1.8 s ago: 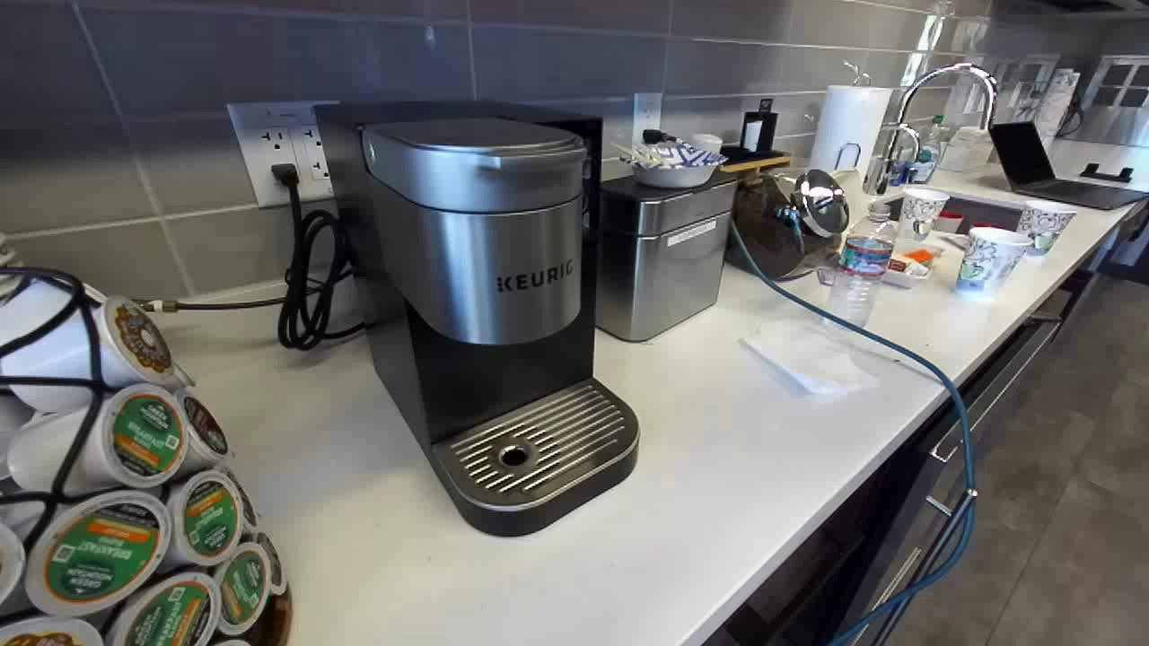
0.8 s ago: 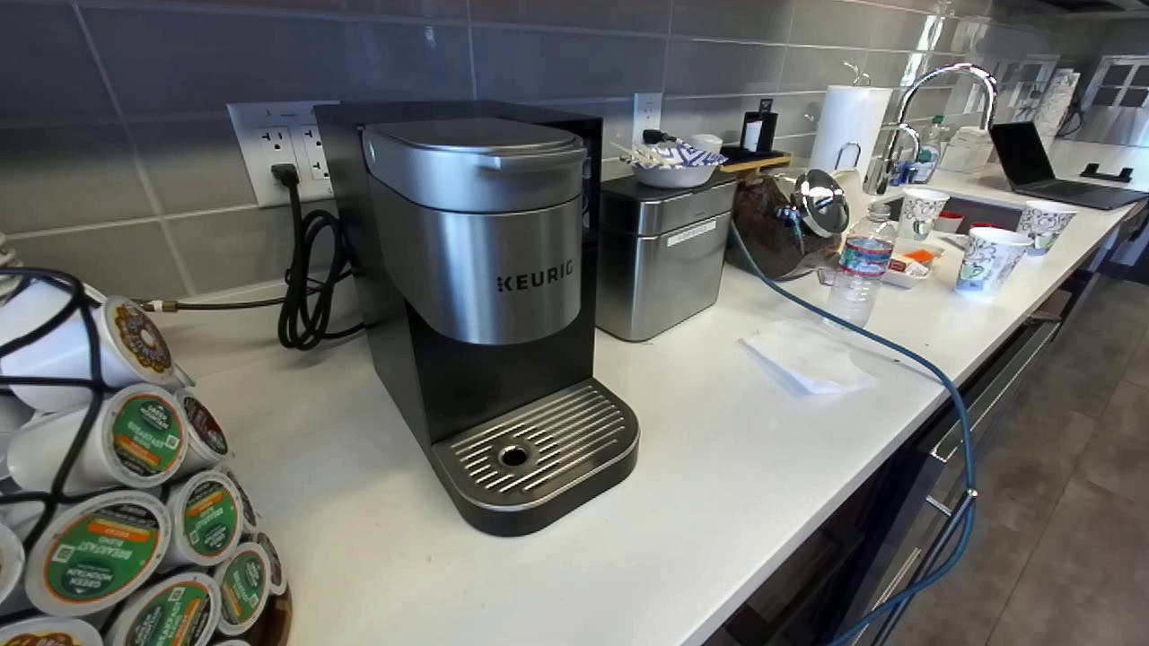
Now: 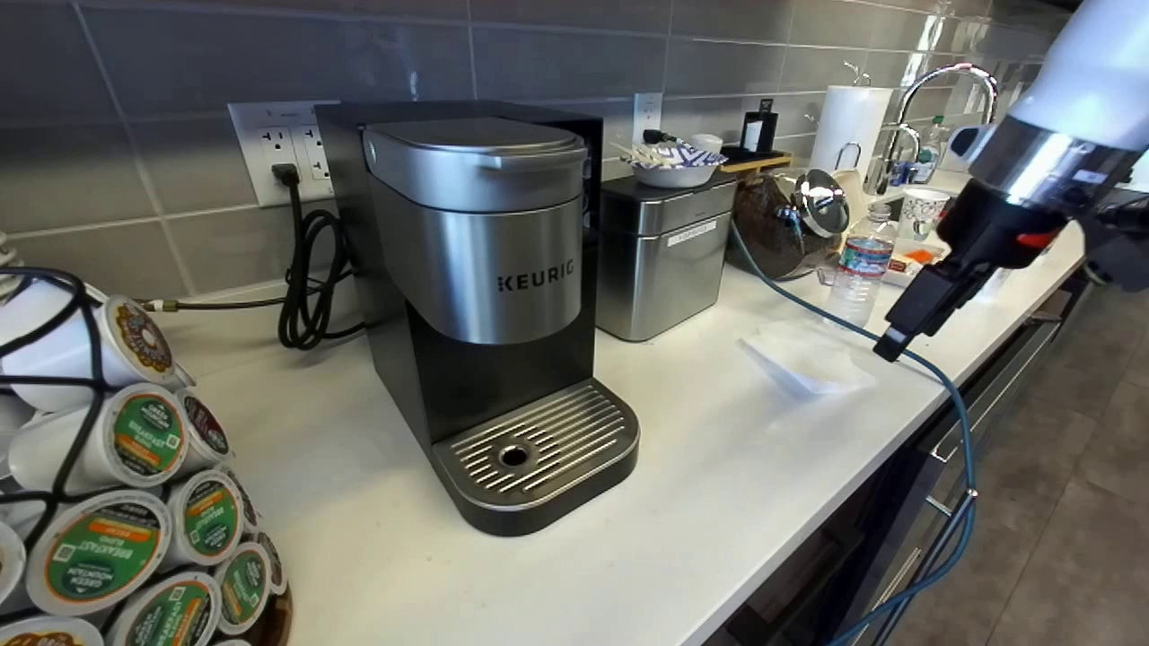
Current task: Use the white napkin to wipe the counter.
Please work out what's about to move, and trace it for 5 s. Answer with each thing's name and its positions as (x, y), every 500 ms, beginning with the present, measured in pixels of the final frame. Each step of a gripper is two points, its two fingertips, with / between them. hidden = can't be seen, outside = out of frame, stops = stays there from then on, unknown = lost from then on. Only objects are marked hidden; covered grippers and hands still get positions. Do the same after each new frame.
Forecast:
white napkin: (808, 359) (808, 359) (808, 359) (808, 359) (808, 359) (808, 359) (807, 356) (806, 352) (804, 348) (793, 379) (787, 397)
gripper: (919, 331)/(884, 355) (875, 326)/(836, 348) (835, 294)/(791, 312) (845, 319)/(800, 341) (841, 336)/(800, 358) (836, 336)/(797, 352) (826, 333)/(788, 350) (813, 346)/(786, 358) (798, 349)/(793, 351) (783, 377)/(782, 378) (780, 407)/(780, 408)

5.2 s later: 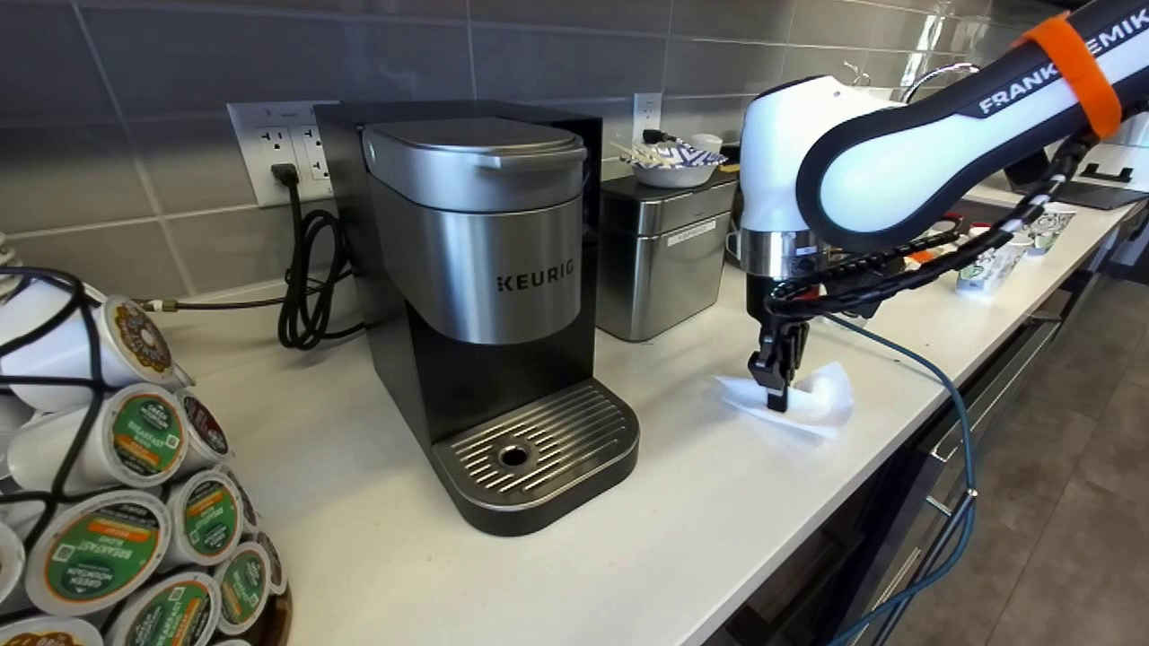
white napkin: (786, 400) (700, 393) (657, 358) (668, 327) (700, 312) (671, 340) (671, 354) (707, 330) (732, 354) (756, 378) (773, 401)
gripper: (780, 406)/(779, 407) (692, 398)/(692, 399) (647, 363)/(647, 364) (659, 327)/(658, 327) (698, 315)/(697, 315) (662, 343)/(661, 343) (660, 363)/(659, 364) (702, 329)/(702, 329) (783, 318)/(782, 318) (801, 370)/(800, 370) (764, 406)/(763, 407)

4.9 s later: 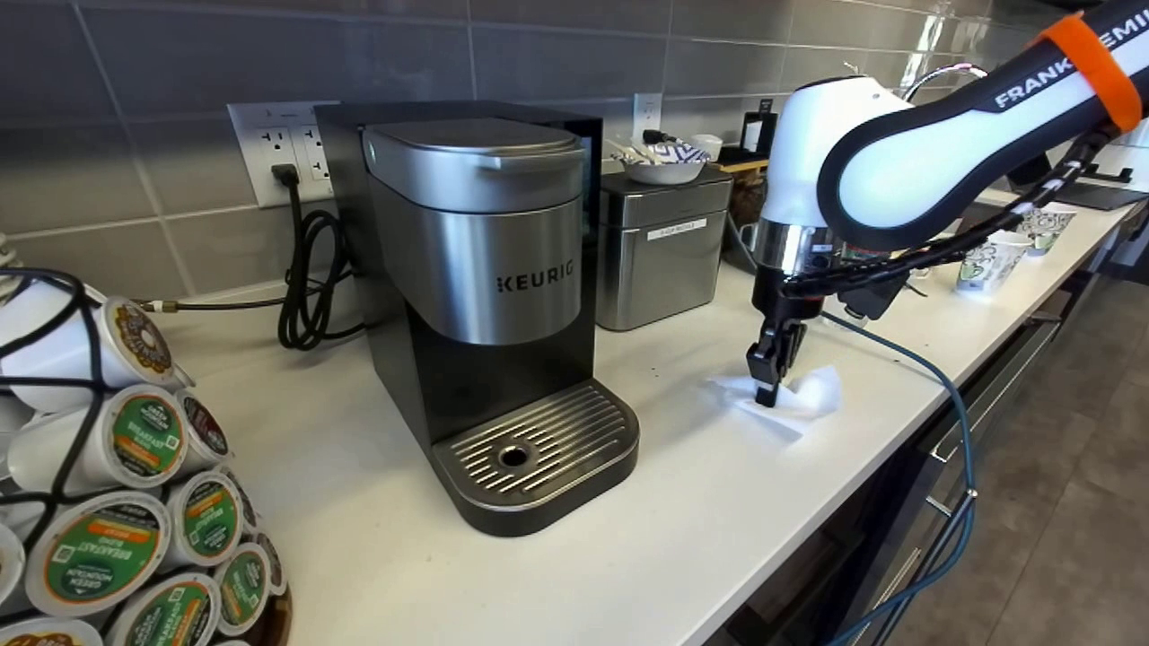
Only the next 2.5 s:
white napkin: (777, 398) (745, 416) (693, 389) (694, 385) stops
gripper: (768, 402)/(767, 403) (737, 425)/(737, 426) (681, 391)/(680, 391) (694, 340)/(688, 348) (731, 321)/(714, 343) (831, 286)/(824, 306)

